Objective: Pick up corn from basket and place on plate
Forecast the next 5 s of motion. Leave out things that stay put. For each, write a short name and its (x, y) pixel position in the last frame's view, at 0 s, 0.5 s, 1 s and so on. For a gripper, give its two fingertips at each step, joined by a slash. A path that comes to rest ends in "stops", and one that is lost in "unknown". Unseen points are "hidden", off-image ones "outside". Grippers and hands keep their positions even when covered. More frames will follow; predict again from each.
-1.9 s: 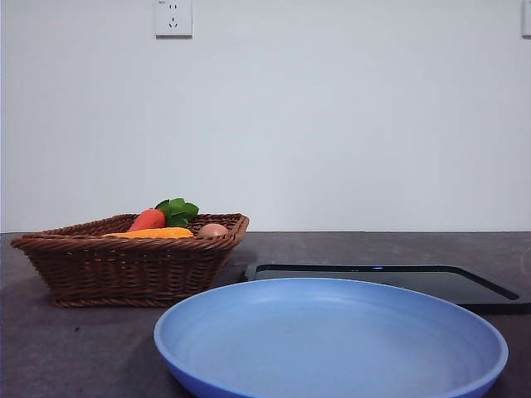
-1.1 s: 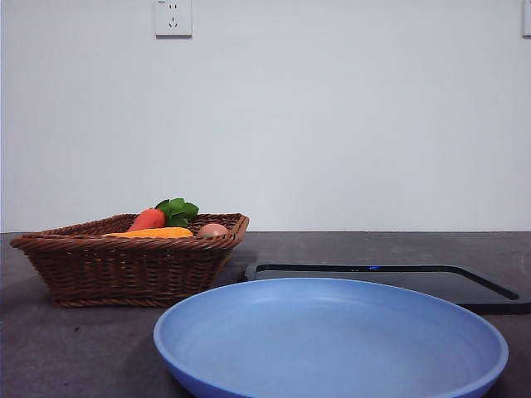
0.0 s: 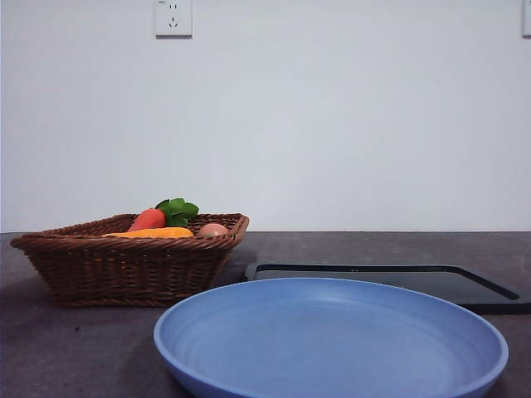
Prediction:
blue plate: (330, 345) (330, 345) (330, 345) (330, 345) (332, 342) (350, 292) (394, 118) (427, 35) (427, 36) (413, 66) (359, 167)
orange-yellow corn cob: (147, 243) (147, 243) (147, 243) (147, 243) (147, 243) (147, 243) (147, 243) (147, 243) (147, 243) (148, 217) (163, 138)
left black gripper: outside outside outside outside outside (32, 62)/(9, 85) (112, 145)/(63, 161) (160, 226)/(124, 222) (164, 246)/(134, 239) (165, 222)/(140, 214) (202, 142)/(166, 136)
right black gripper: outside outside outside (417, 289)/(462, 313) (434, 318)/(445, 321) (450, 257)/(462, 260) (493, 123)/(506, 130) outside outside outside (468, 145)/(479, 151)

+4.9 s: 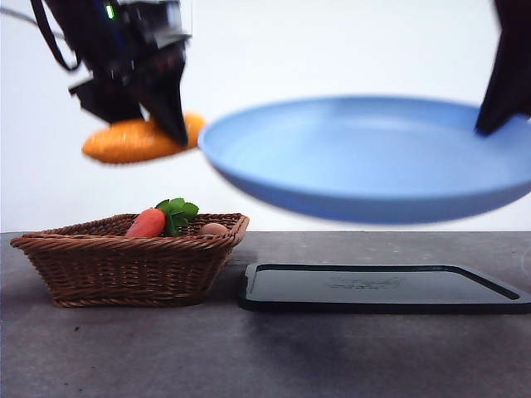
blue plate: (371, 159) (312, 196) (297, 205) (297, 201) (298, 199) (329, 197) (355, 220) (366, 254) (369, 269) stops
orange-yellow corn cob: (145, 138) (230, 136) (273, 174) (284, 182) (310, 186) (350, 194) (369, 221) (377, 255) (380, 262) stops
left black gripper: (183, 144)/(149, 135) (277, 134)/(231, 139) (323, 165)/(274, 170) (333, 157)/(281, 171) (341, 104)/(291, 140) (337, 43)/(291, 94) (330, 20)/(284, 73) (328, 15)/(282, 70) stops
right black gripper: (481, 133)/(493, 139) (414, 190)/(424, 196) (398, 202)/(408, 208) (398, 202)/(408, 208) (399, 201)/(409, 207) (421, 198)/(430, 204) (437, 221)/(445, 226) (442, 256)/(450, 260) (446, 265)/(462, 271) (457, 219)/(479, 231) (466, 136)/(492, 155)

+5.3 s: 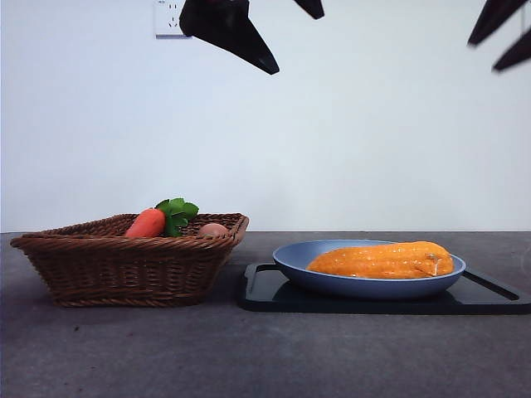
left black gripper: (320, 17)/(275, 73) (291, 47)/(285, 52) (292, 46)/(286, 51) outside outside outside outside outside outside outside outside
right black gripper: (470, 45)/(495, 70) (513, 14)/(520, 22) (509, 13)/(515, 21) stops

